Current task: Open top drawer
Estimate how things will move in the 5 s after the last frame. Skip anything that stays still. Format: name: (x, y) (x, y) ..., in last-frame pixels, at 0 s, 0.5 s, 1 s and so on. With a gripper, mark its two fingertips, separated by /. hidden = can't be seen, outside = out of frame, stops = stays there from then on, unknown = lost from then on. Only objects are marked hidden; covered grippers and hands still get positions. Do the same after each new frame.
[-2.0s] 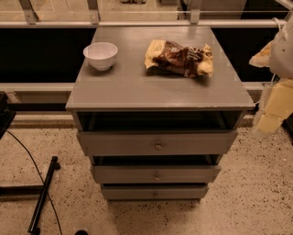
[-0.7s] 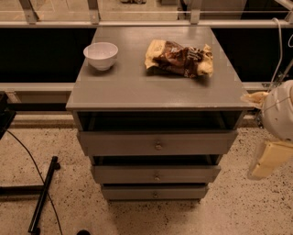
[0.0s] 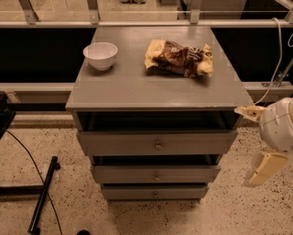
robot gripper with yellow fingers: (235, 110)/(246, 185) (229, 115)/(238, 186) (227, 118)/(235, 187) (210, 123)/(219, 185) (198, 126)/(209, 184) (191, 121)/(202, 173) (187, 117)/(199, 167) (187, 123)/(196, 162) (187, 128)/(193, 158) (190, 134)/(195, 165) (192, 141)/(200, 175)

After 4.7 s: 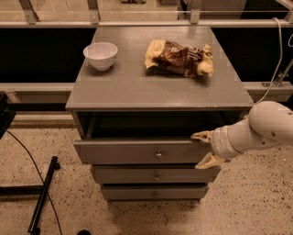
gray top drawer: (158, 139) (158, 140) (158, 141) (158, 141) (158, 141) (158, 141) (158, 141) (159, 144) (159, 152) (160, 158) (160, 159)
robot gripper with yellow fingers: (191, 137)/(196, 168) (193, 143)/(202, 179) (195, 150)/(207, 191) (191, 142)/(203, 188) (187, 135)/(199, 185) (184, 132)/(195, 180) (183, 137)/(190, 172) (184, 143)/(190, 176) (184, 159)/(192, 184) (186, 169)/(194, 188) (190, 160)/(199, 186)

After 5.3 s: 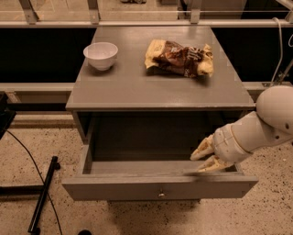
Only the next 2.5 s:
gray top drawer: (160, 159) (160, 159) (160, 159) (161, 163) (161, 168) (161, 171)
robot gripper with yellow fingers: (191, 159)/(196, 171) (187, 156)/(189, 160) (183, 158)/(185, 162) (184, 170)/(187, 174) (186, 182)/(189, 186) (187, 190)/(190, 194)

